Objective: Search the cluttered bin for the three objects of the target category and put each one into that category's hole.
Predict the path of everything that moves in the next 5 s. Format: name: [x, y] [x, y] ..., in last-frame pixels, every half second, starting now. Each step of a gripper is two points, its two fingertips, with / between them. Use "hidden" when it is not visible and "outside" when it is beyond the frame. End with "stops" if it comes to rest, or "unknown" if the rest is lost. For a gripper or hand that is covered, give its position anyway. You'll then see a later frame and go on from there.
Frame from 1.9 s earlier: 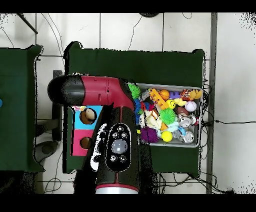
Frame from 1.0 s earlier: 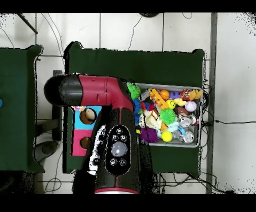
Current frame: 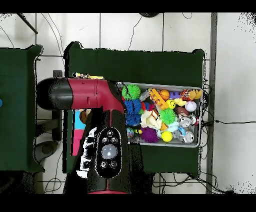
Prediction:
multicoloured polka-dot cloth: [81, 92] [81, 92] [81, 92] [80, 91] [82, 90] [84, 87] stops
gripper: [84, 85]/[84, 85] [83, 88]/[83, 88] [76, 92]/[76, 92] [73, 95]/[73, 95] [80, 91]/[80, 91] [87, 84]/[87, 84] [86, 82]/[86, 82] [87, 85]/[87, 85] [92, 89]/[92, 89] [98, 90]/[98, 90] [102, 90]/[102, 90]

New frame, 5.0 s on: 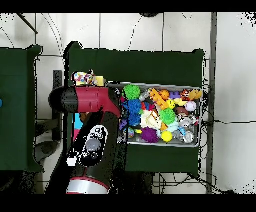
gripper: [102, 90]/[102, 90] [97, 92]/[97, 92] [91, 90]/[91, 90] [87, 82]/[87, 82] [88, 78]/[88, 78] [91, 79]/[91, 79] [92, 78]/[92, 78] [93, 78]/[93, 78] [92, 79]/[92, 79] [91, 85]/[91, 85] [89, 89]/[89, 89]

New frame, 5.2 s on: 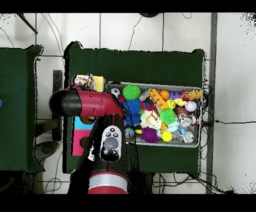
multicoloured polka-dot cloth: [84, 89] [84, 90] [84, 91] [85, 92] stops
gripper: [88, 89]/[88, 89] [88, 91]/[88, 91] [90, 92]/[90, 92] [92, 93]/[92, 93] [93, 87]/[93, 87] [93, 87]/[93, 87] [93, 90]/[93, 90] [92, 93]/[92, 93] [90, 93]/[90, 93] [86, 90]/[86, 90] [81, 86]/[81, 86]

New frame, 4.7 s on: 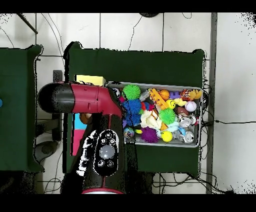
gripper: [84, 88]/[84, 88] [80, 86]/[80, 86] [82, 90]/[82, 90] [85, 96]/[85, 96] [87, 103]/[87, 103] [89, 109]/[89, 109] [89, 108]/[89, 108] [86, 108]/[86, 108] [83, 106]/[83, 106] [82, 102]/[82, 102] [82, 102]/[82, 102]

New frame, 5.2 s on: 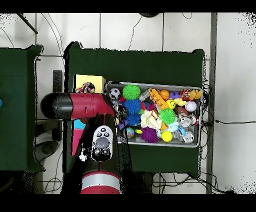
gripper: [82, 102]/[82, 102] [82, 102]/[82, 102] [82, 100]/[82, 100] [83, 89]/[83, 89] [83, 85]/[83, 85] [85, 86]/[85, 86] [86, 86]/[86, 86] [86, 86]/[86, 86] [89, 92]/[89, 92] [94, 93]/[94, 93] [91, 91]/[91, 91]

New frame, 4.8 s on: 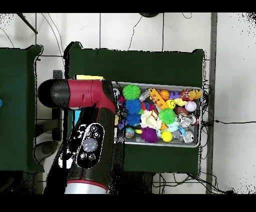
gripper: [93, 92]/[93, 92] [87, 88]/[87, 88] [81, 79]/[81, 79] [83, 78]/[83, 78] [88, 79]/[88, 79] [90, 76]/[90, 76] [89, 76]/[89, 76] [90, 80]/[90, 80] [89, 84]/[89, 84] [88, 88]/[88, 88] [90, 89]/[90, 89]

